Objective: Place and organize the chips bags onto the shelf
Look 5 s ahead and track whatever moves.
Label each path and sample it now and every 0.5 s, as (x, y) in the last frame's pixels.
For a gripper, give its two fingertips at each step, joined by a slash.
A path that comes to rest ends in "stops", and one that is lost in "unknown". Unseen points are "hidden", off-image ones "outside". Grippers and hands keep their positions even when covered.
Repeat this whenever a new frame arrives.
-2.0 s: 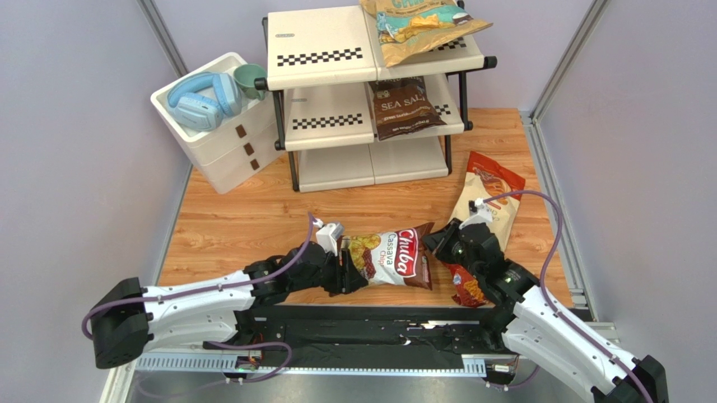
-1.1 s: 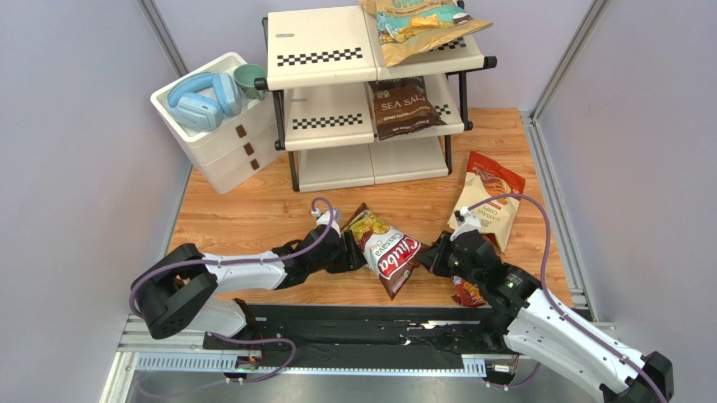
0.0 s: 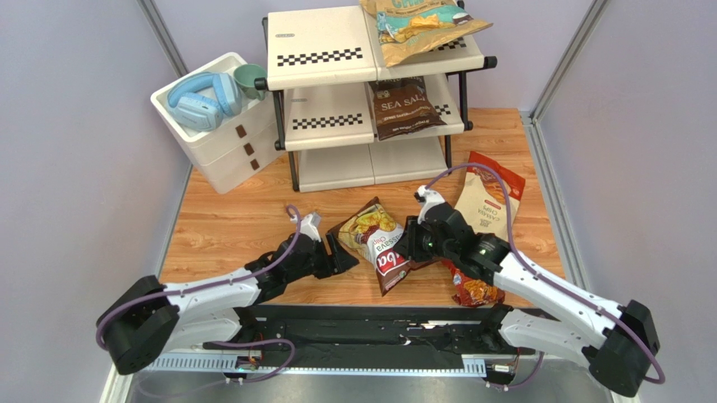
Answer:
brown and white Chuba chips bag: (382, 244) (382, 244) (388, 243) (391, 243) (384, 247) (380, 251) (378, 256) (376, 260) (374, 257) (377, 242) (375, 236)
robot's left gripper: (343, 265)/(358, 261) (335, 271)/(349, 266) (340, 271)/(354, 266) (347, 268)/(361, 262) (354, 264)/(367, 257) (358, 269)/(370, 260) (360, 267)/(372, 259) (363, 268)/(373, 262) (364, 266)/(372, 261) (361, 238)/(368, 235) (361, 230)/(361, 230)
robot's right gripper: (394, 248)/(399, 248) (374, 262)/(378, 261) (375, 244)/(379, 243) (398, 223)/(402, 222) (392, 243)/(394, 243) (386, 245)/(389, 245) (385, 253)/(387, 253) (387, 254)/(389, 253) (389, 257)/(401, 255) (393, 261)/(407, 259) (392, 270)/(405, 270)

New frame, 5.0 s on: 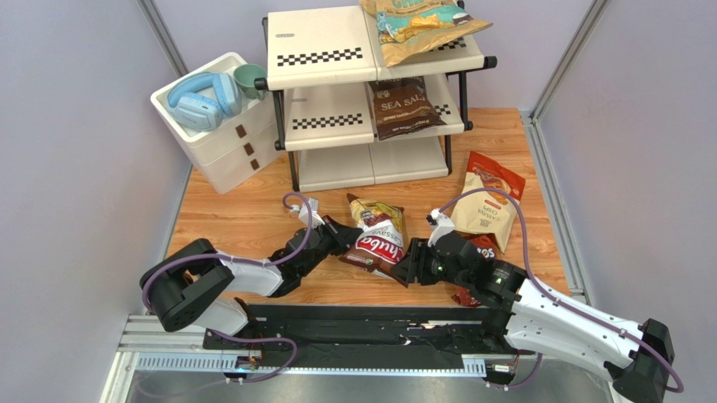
brown and white Chuba chips bag: (375, 236) (372, 242) (386, 243) (383, 239) (385, 240) (384, 246) stops
robot's left gripper: (361, 229)/(361, 229) (354, 233)/(354, 233) (371, 240)/(371, 240) (365, 238)/(365, 238) (368, 239)/(368, 239) (372, 253)/(372, 253) (372, 261)/(372, 261) (372, 264)/(372, 264) (375, 270)/(375, 270) (373, 275)/(373, 275) (368, 276)/(368, 276)
robot's right gripper: (392, 271)/(405, 270) (397, 256)/(413, 256) (397, 259)/(410, 261) (396, 274)/(410, 281) (393, 279)/(406, 289) (395, 274)/(410, 286) (405, 269)/(418, 281) (405, 270)/(418, 285) (404, 269)/(415, 284) (402, 272)/(402, 272) (403, 272)/(403, 272)

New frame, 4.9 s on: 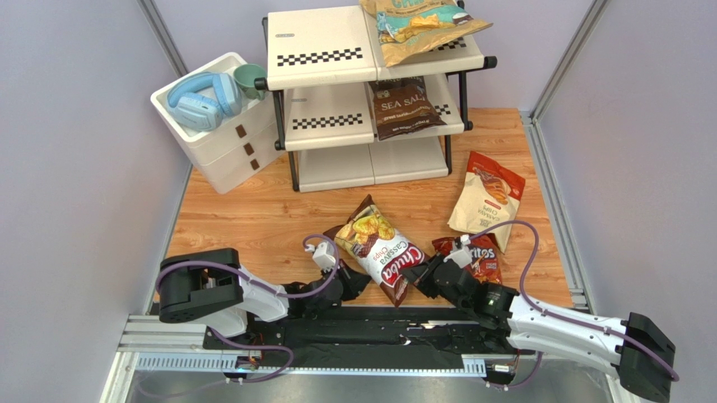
brown and white Chuba chips bag: (380, 249) (386, 231) (407, 203) (402, 172) (404, 164) (406, 153) (405, 147) stops
robot's left gripper: (370, 276)/(370, 276) (351, 273)/(351, 273) (338, 276)/(338, 276) (335, 277)/(335, 277) (330, 277)/(330, 277) (325, 276)/(325, 276) (319, 276)/(319, 276) (317, 275)/(317, 275) (357, 250)/(370, 251) (416, 261)/(426, 262) (445, 266)/(453, 267)
robot's right gripper: (403, 273)/(403, 273) (404, 251)/(404, 251) (419, 213)/(419, 213) (414, 178)/(414, 178) (417, 170)/(417, 170) (418, 169)/(418, 169) (409, 158)/(409, 158) (402, 166)/(418, 179) (437, 176)/(457, 190) (470, 214)/(493, 228) (471, 225)/(496, 238)

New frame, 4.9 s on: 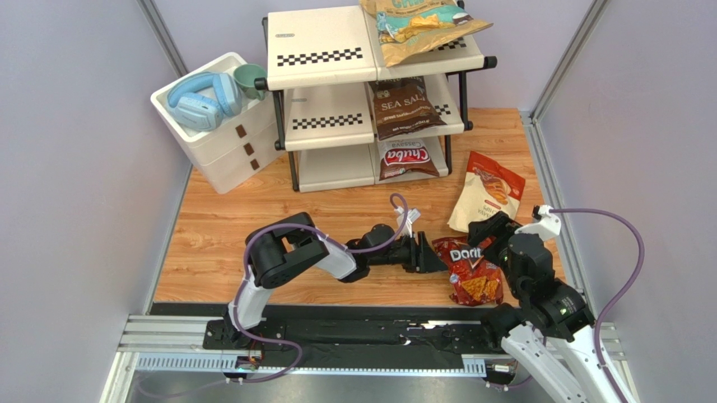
red Doritos bag: (470, 270) (470, 270) (471, 270) (473, 270) (470, 270) (409, 262) (374, 247) (377, 240) (377, 240) (376, 242) (373, 245)
robot's left gripper: (441, 267)/(449, 268) (444, 273)/(452, 273) (448, 275)/(456, 275) (458, 278)/(467, 278) (467, 276)/(467, 276) (395, 280)/(395, 280) (369, 263)/(369, 263) (380, 251)/(380, 251) (379, 257)/(379, 257) (379, 262)/(379, 262) (380, 269)/(380, 269)
robot's right gripper: (471, 224)/(496, 238) (474, 224)/(499, 237) (475, 224)/(500, 237) (475, 224)/(500, 238) (474, 224)/(500, 238) (458, 231)/(481, 242) (418, 257)/(437, 266) (403, 262)/(419, 271) (395, 259)/(413, 269) (387, 252)/(402, 260) (388, 256)/(388, 256)

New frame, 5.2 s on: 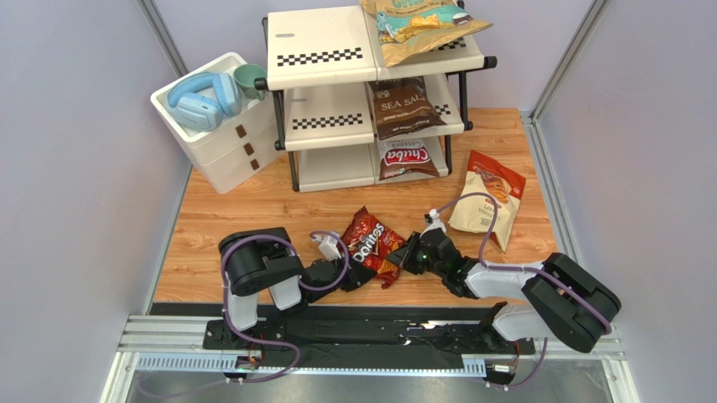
red Doritos bag: (372, 246) (374, 223) (358, 194) (346, 177) (333, 167) (330, 152) (329, 145) (327, 153) (323, 163) stops
robot's left gripper: (377, 272)/(377, 272) (364, 270)/(367, 268) (364, 280)/(368, 278) stops
robot's right gripper: (387, 257)/(387, 257) (386, 228)/(387, 228) (369, 199)/(369, 199) (357, 180)/(357, 181) (345, 165)/(345, 165) (342, 152)/(342, 152) (344, 146)/(346, 151) (337, 152)/(344, 168) (326, 165)/(335, 182) (326, 169)/(332, 180) (325, 175)/(329, 182)

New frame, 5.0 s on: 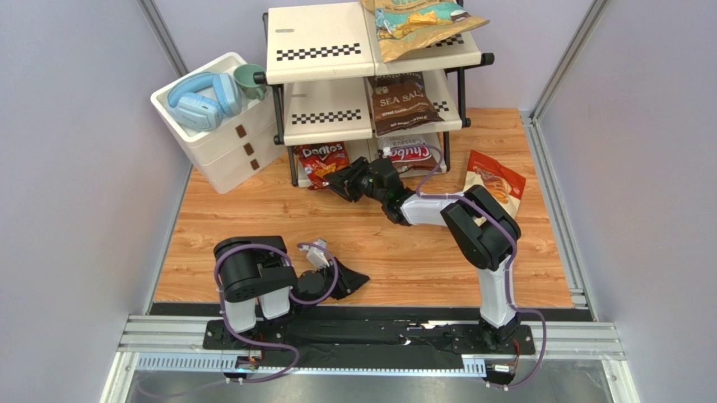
robot's left gripper: (366, 278)/(369, 276) (366, 278)/(369, 276) (366, 278)/(369, 276) (366, 278)/(369, 276) (366, 277)/(369, 276) (366, 278)/(369, 276) (371, 276)/(374, 275) (397, 244)/(404, 243) (419, 224)/(428, 223) (444, 203)/(451, 202) (456, 213)/(464, 212)
robot's right gripper: (325, 175)/(329, 182) (318, 173)/(320, 177) (311, 192)/(317, 204) (305, 178)/(311, 191) (313, 174)/(319, 187) (319, 170)/(325, 183) (337, 179)/(346, 191) (377, 191)/(391, 198) (441, 202)/(461, 207) (451, 222)/(473, 227) (457, 225)/(480, 231)

